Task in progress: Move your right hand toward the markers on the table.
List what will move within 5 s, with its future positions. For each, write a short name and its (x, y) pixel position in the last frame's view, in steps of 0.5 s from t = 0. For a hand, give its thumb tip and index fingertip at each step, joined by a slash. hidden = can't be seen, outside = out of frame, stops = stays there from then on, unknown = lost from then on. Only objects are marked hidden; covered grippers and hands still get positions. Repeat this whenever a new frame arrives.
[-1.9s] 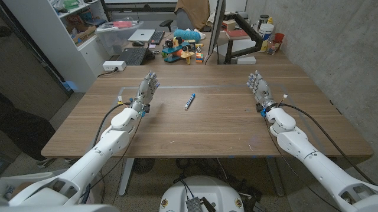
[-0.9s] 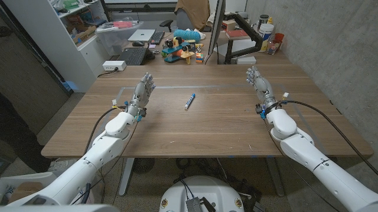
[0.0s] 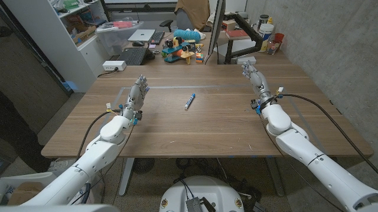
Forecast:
right robot hand: (250, 67)/(247, 61) (246, 63)/(242, 57) (241, 59)/(237, 51) (237, 54)/(232, 46) (232, 50)/(227, 41) (224, 46)/(221, 38) (213, 41)/(213, 35) (205, 42)/(206, 35) (196, 43)/(198, 36) (191, 45)/(194, 37) (188, 46)/(192, 39)

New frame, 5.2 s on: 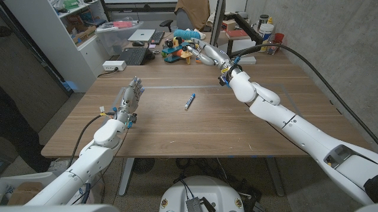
right robot hand: (187, 47)/(191, 39) (184, 53)/(187, 43) (182, 58)/(184, 47) (182, 61)/(185, 51) (181, 65)/(184, 54) (180, 67)/(183, 57) (179, 70)/(182, 60) (179, 72)/(182, 63) (178, 75)/(182, 66) (178, 78)/(182, 69) (176, 80)/(180, 70)
gloved human hand: outside outside (13, 3)/(20, 1) (17, 5)/(24, 4) (20, 8)/(27, 7) (23, 11)/(30, 10) (26, 14)/(33, 12) (27, 16)/(35, 15) (29, 19)/(36, 18) (31, 21)/(38, 20) (34, 23)/(41, 22)

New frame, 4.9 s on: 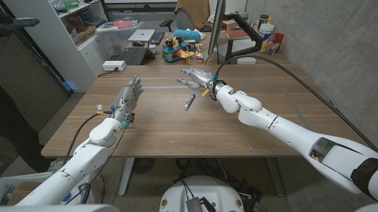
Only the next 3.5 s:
right robot hand: (177, 80)/(181, 70) (176, 82)/(179, 72) (175, 84)/(178, 74) (174, 86)/(177, 77) (174, 88)/(177, 78) (174, 90)/(177, 81) (173, 93)/(176, 83) (172, 95)/(175, 85)
gloved human hand: (33, 22)/(40, 21) (36, 25)/(43, 23) (38, 27)/(45, 26) (40, 28)/(46, 27) (40, 31)/(47, 30) (42, 33)/(49, 32) stops

